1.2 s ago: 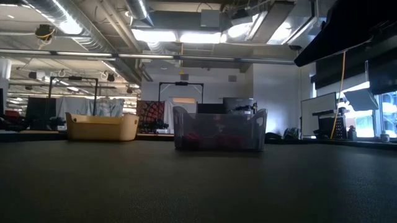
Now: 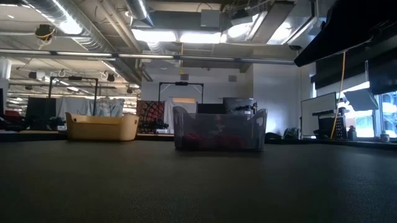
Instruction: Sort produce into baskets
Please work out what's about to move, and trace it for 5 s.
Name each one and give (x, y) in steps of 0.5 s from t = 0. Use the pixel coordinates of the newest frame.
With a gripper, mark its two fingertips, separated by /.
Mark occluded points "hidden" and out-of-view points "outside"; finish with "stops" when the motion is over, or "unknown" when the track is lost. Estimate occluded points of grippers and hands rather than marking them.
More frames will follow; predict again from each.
small red produce item: hidden hidden hidden hidden (198, 68) (213, 80) (206, 139) stops
left gripper: outside outside outside outside (196, 74)/(202, 66) (213, 84)/(217, 79) (209, 87)/(215, 83) (193, 62)/(197, 57) (169, 49)/(172, 46) (154, 36)/(156, 32) (137, 21)/(139, 17)
right gripper: (298, 66)/(294, 61) (298, 66)/(294, 61) (298, 66)/(294, 61) (293, 70)/(289, 66) (281, 81)/(277, 76) (277, 85)/(273, 81) (274, 80)/(271, 77) (271, 62)/(268, 58) (277, 57)/(274, 54) (299, 48)/(297, 44) (315, 48)/(313, 43)

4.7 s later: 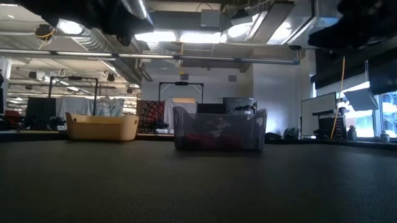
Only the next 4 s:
left gripper: (152, 31)/(154, 27) (127, 14)/(129, 11) (116, 40)/(118, 37) (107, 61)/(108, 58) stops
right gripper: (310, 44)/(308, 40) (319, 50)/(317, 46) (317, 60)/(316, 56) (316, 68)/(315, 64) stops

